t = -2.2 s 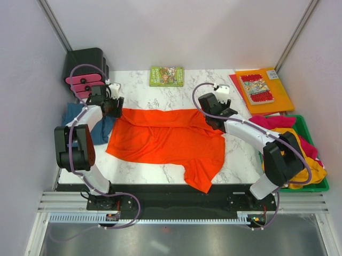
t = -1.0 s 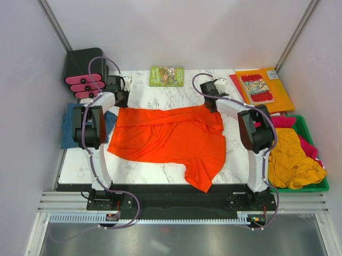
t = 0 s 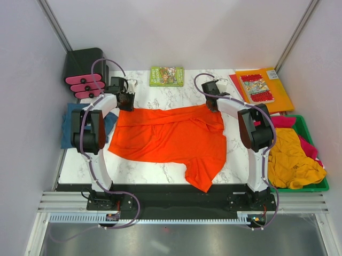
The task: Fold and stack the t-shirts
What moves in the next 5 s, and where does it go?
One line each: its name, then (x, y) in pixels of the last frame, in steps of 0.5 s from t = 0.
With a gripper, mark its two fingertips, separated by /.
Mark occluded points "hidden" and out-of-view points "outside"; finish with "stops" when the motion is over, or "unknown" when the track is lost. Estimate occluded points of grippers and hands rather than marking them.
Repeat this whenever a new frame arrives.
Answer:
orange t-shirt: (174, 139) (178, 133) (180, 125) (180, 125) (180, 125) (180, 124) (181, 124) (181, 125) (182, 126) (183, 129) (183, 130)
robot's left gripper: (133, 110)/(134, 110) (136, 106)/(137, 106) (134, 99)/(141, 100) (135, 101)/(140, 102) (135, 125)/(138, 126) (128, 125)/(131, 125) (129, 121)/(135, 122) (129, 139)/(134, 140) (123, 146)/(127, 147) (117, 136)/(123, 138) (126, 107)/(130, 108)
robot's right gripper: (219, 108)/(219, 108) (223, 103)/(223, 103) (221, 96)/(227, 97) (203, 103)/(204, 103) (211, 128)/(211, 128) (214, 129)/(214, 129) (211, 130)/(217, 131) (213, 142)/(216, 142) (214, 146)/(218, 146) (219, 140)/(227, 140) (217, 104)/(217, 104)

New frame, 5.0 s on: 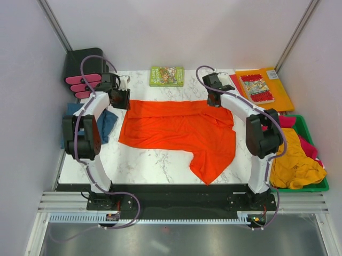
robot's left gripper: (126, 107)/(130, 108) (133, 110)/(137, 110) (135, 111)/(139, 112) (135, 113)/(139, 114) (134, 114)/(139, 114) (136, 114)/(140, 115) (136, 115)/(141, 116) (139, 110)/(144, 110) (138, 109)/(142, 110) (131, 109)/(136, 109) (131, 109)/(135, 109)
robot's right gripper: (217, 104)/(217, 104) (215, 113)/(220, 113) (217, 122)/(221, 123) (212, 123)/(216, 123) (213, 122)/(213, 122) (207, 123)/(207, 123) (207, 120)/(215, 120) (211, 102)/(212, 102) (220, 106)/(221, 106) (228, 105)/(230, 105) (232, 103)/(234, 104)

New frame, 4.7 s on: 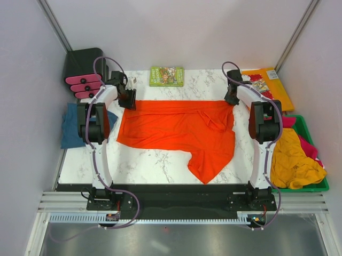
orange t-shirt: (182, 129) (182, 129) (183, 129) (183, 129) (184, 125) (185, 122) (186, 120) stops
robot's left gripper: (131, 109)/(135, 109) (129, 111)/(134, 111) (123, 110)/(129, 110) (137, 106)/(142, 106) (141, 115)/(146, 116) (141, 114)/(146, 115) (138, 109)/(144, 110) (116, 114)/(130, 116) (115, 123)/(131, 125) stops
robot's right gripper: (231, 104)/(233, 104) (235, 104)/(237, 105) (235, 99)/(240, 101) (206, 109)/(210, 109) (210, 122)/(214, 122) (213, 112)/(217, 112) (210, 106)/(216, 107) (213, 111)/(223, 111) (212, 122)/(231, 122) (194, 138)/(216, 136) (204, 138)/(224, 139)

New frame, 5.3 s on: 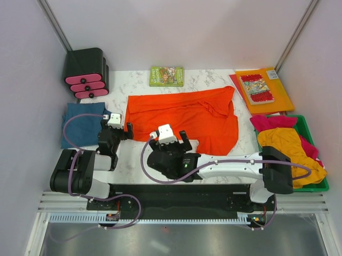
robot's left gripper: (115, 122)/(131, 124) (114, 122)/(130, 123) (121, 96)/(140, 94) (127, 140)/(139, 135) (126, 140)/(133, 137) (127, 135)/(132, 133) (126, 135)/(128, 134) (126, 134)/(130, 132) (128, 136)/(128, 136) (121, 127)/(121, 127) (123, 141)/(123, 141)
robot's right gripper: (164, 139)/(183, 134) (168, 129)/(187, 121) (183, 132)/(202, 124) (188, 133)/(208, 126) (194, 134)/(214, 129) (196, 136)/(215, 130) (198, 137)/(217, 131) (198, 137)/(217, 131) (199, 138)/(218, 132) (210, 137)/(229, 136) (212, 151)/(220, 152)

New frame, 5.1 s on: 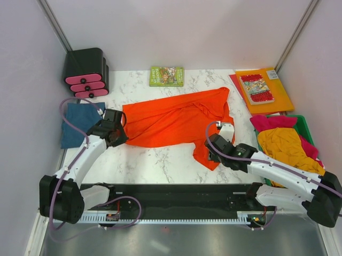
robot's left gripper: (124, 141)/(124, 141) (125, 141)/(125, 141) (125, 141)/(125, 141) (125, 142)/(125, 142) (128, 142)/(128, 142) (127, 143)/(127, 143) (123, 142)/(123, 142) (122, 142)/(122, 142) (122, 134)/(122, 134) (124, 131)/(124, 131) (122, 131)/(122, 131)
robot's right gripper: (210, 154)/(219, 154) (213, 164)/(222, 166) (212, 168)/(219, 170) (217, 169)/(217, 169) (230, 150)/(230, 150) (239, 154)/(239, 154) (241, 153)/(241, 153) (239, 144)/(239, 144) (242, 123)/(242, 123) (233, 113)/(233, 113) (226, 109)/(226, 109)

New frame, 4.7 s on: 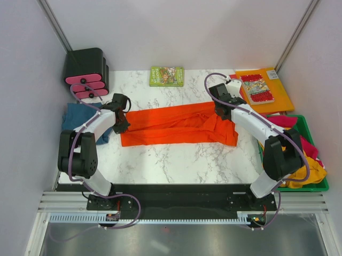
robot's left gripper: (123, 132)/(123, 132) (123, 128)/(123, 128) (124, 125)/(124, 125) (125, 121)/(135, 116) (147, 138)/(150, 137) (141, 137)/(145, 135) (136, 135)/(147, 130) (138, 145)/(148, 141) (138, 145)/(148, 141) (138, 148)/(147, 144) (137, 149)/(147, 145)
robot's right gripper: (228, 110)/(228, 110) (227, 108)/(227, 108) (229, 106)/(229, 106) (223, 104)/(225, 105) (221, 136)/(221, 136) (229, 146)/(229, 146) (219, 126)/(227, 129) (204, 136)/(213, 137) (207, 137)/(207, 137) (203, 125)/(203, 125) (204, 127)/(210, 128)

